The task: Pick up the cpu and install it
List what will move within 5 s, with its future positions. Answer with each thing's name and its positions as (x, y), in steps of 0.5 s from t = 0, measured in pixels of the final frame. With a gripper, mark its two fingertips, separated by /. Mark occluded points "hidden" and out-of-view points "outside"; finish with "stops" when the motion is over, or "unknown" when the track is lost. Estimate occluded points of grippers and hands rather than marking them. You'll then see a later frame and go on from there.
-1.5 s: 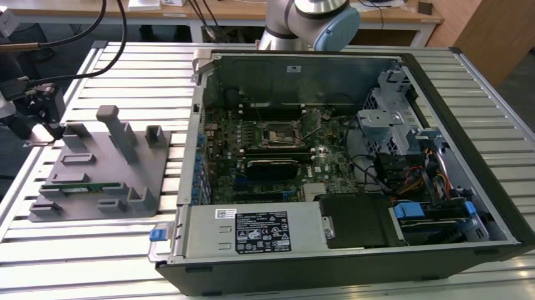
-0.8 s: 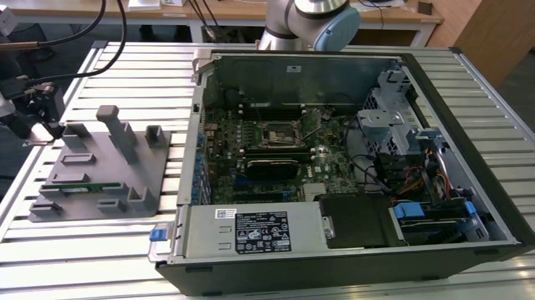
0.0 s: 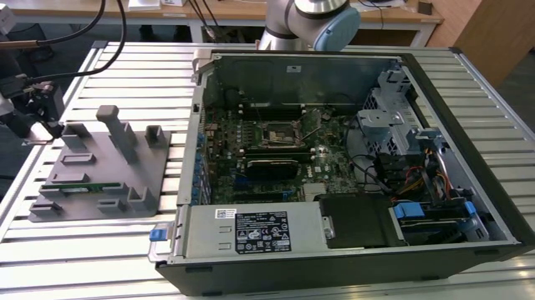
silver CPU chip: (39, 133) (39, 133) (38, 132) (37, 131) (34, 128) (29, 122) (21, 114) (12, 104) (4, 94) (1, 89) (1, 89)
gripper: (63, 142)/(37, 143) (63, 142)/(36, 143) (63, 141)/(36, 142) (62, 140)/(35, 141) (60, 138)/(33, 139) (55, 132)/(27, 133) (48, 123)/(19, 124) (40, 114)/(10, 114) (33, 105)/(2, 106) (30, 101)/outside (30, 101)/outside

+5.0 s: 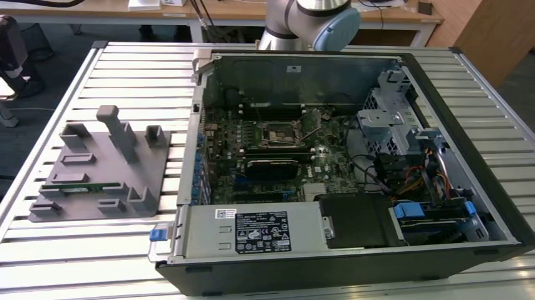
silver CPU chip: (1, 89) (7, 89) (12, 89) (17, 89) (23, 88) (30, 88) (40, 88) (50, 88) (56, 88) (62, 88) (66, 88)
gripper: (30, 101)/outside (36, 101)/(4, 101) (42, 101)/(11, 101) (47, 101)/(16, 101) (51, 101)/(20, 101) (58, 100)/(27, 101) (67, 100)/(36, 101) (76, 100)/(45, 101) (83, 100)/(52, 100) (87, 100)/(57, 100) (91, 100)/(60, 100)

